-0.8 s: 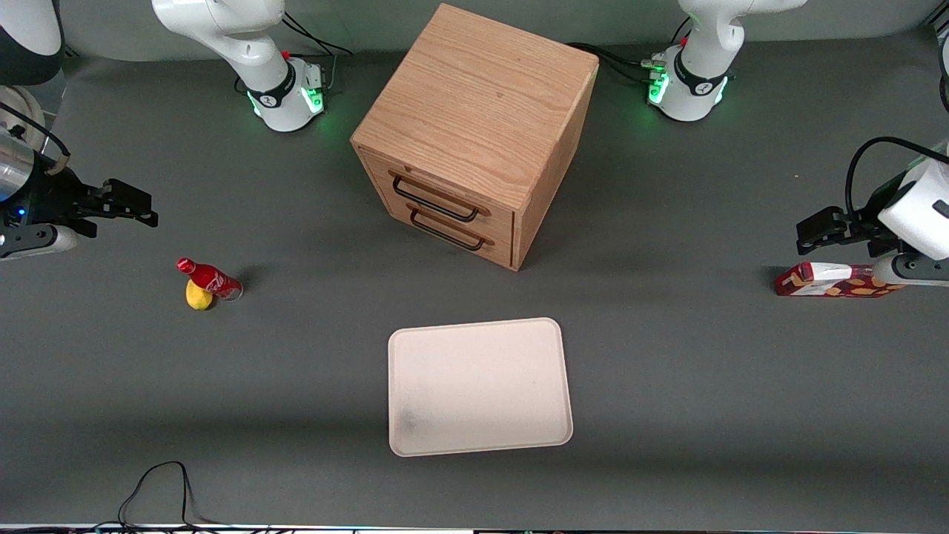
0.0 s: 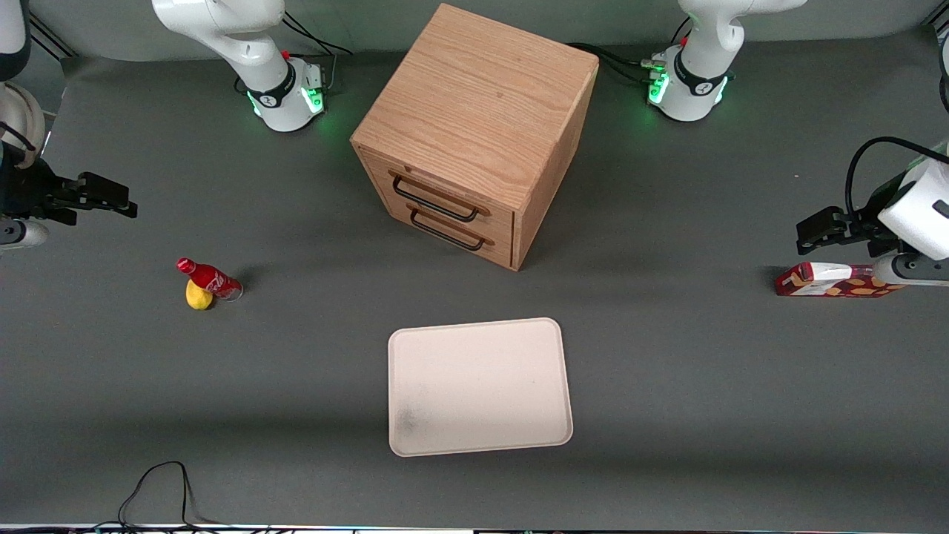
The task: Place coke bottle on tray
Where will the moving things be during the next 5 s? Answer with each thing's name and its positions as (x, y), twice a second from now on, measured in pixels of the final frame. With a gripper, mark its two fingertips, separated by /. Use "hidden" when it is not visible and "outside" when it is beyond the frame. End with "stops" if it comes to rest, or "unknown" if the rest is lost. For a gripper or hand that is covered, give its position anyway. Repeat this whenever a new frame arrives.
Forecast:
red coke bottle: (212, 279) (212, 279) (212, 279) (212, 279) (212, 279) (212, 279) (212, 279) (212, 279) (211, 275) (177, 259) (136, 257)
gripper: (78, 219)/(133, 212) (31, 203)/(84, 196) (36, 207)/(89, 200) (101, 242)/(148, 234) (142, 259)/(185, 251) (160, 265)/(201, 258) (166, 270)/(206, 263) (178, 273)/(206, 268) (186, 273)/(200, 270) (150, 253)/(164, 250) (70, 234)/(89, 231)

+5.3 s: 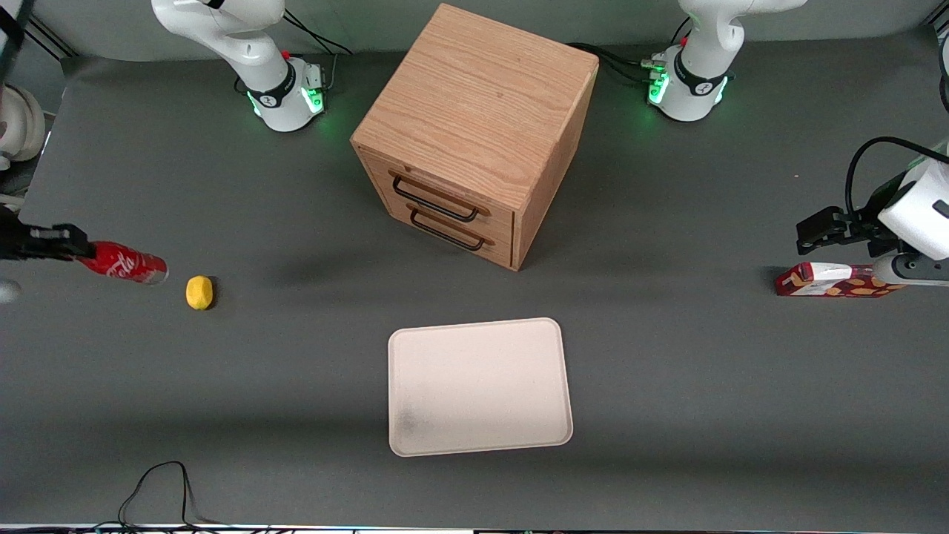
red coke bottle: (123, 264) (216, 301) (315, 335) (365, 360) (380, 380) (394, 400) (400, 413) stops
gripper: (76, 255)/(95, 253) (175, 311)/(193, 309) (293, 337)/(309, 333) (364, 359)/(379, 355) (380, 387)/(395, 383) (377, 394)/(392, 390) (361, 406)/(397, 396) (352, 408)/(398, 396) (335, 405)/(382, 395) (223, 362)/(274, 350) (120, 264)/(172, 258)

